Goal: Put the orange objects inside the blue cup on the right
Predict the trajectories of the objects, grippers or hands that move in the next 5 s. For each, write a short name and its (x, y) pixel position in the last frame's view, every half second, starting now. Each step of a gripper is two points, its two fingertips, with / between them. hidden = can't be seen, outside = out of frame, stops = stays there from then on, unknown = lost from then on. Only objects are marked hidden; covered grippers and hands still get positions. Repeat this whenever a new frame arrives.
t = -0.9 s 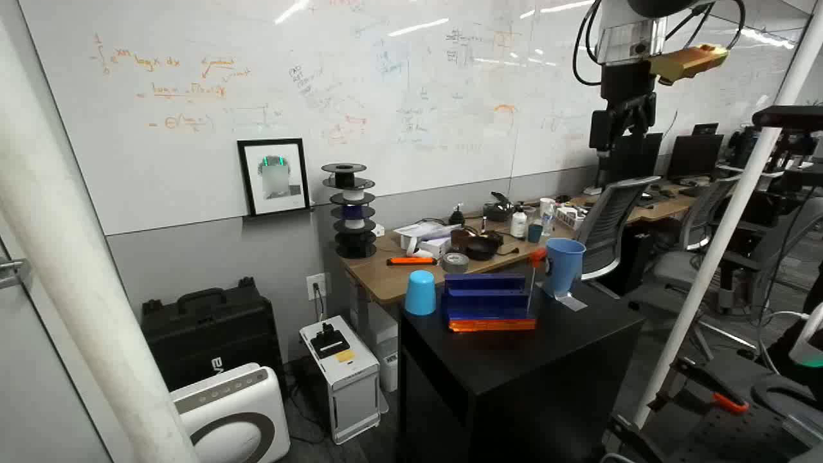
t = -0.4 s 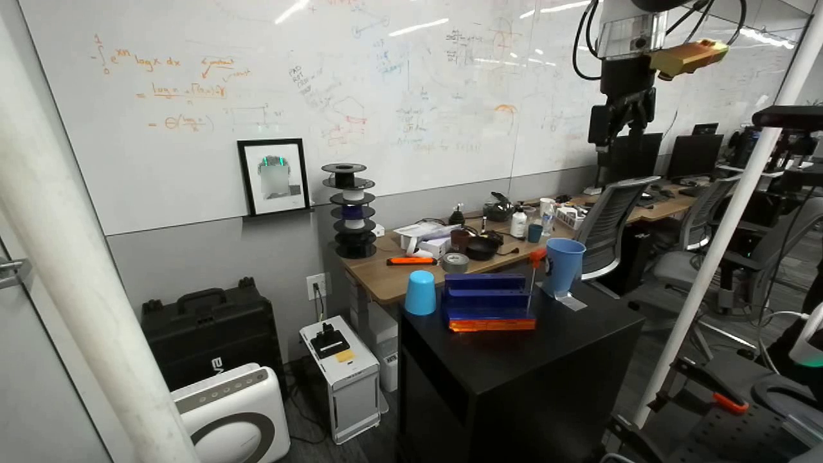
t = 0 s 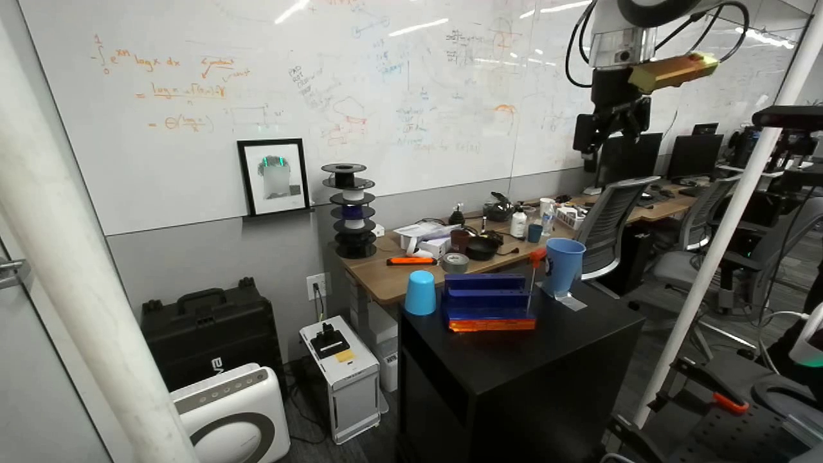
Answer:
orange T-handle hex key: (535, 273) (535, 273) (535, 273) (535, 273) (535, 273) (531, 269) (530, 257) (543, 225) (562, 197) (558, 216) (554, 235)
gripper: (625, 158)/(591, 172) (570, 206)/(530, 214) (559, 237)/(517, 243) (557, 251)/(516, 256) (546, 258)/(520, 261) (533, 260)/(524, 261) (531, 246)/(522, 247) (542, 212)/(533, 213) (577, 173)/(567, 174) (571, 190)/(562, 191) (559, 226)/(548, 228)

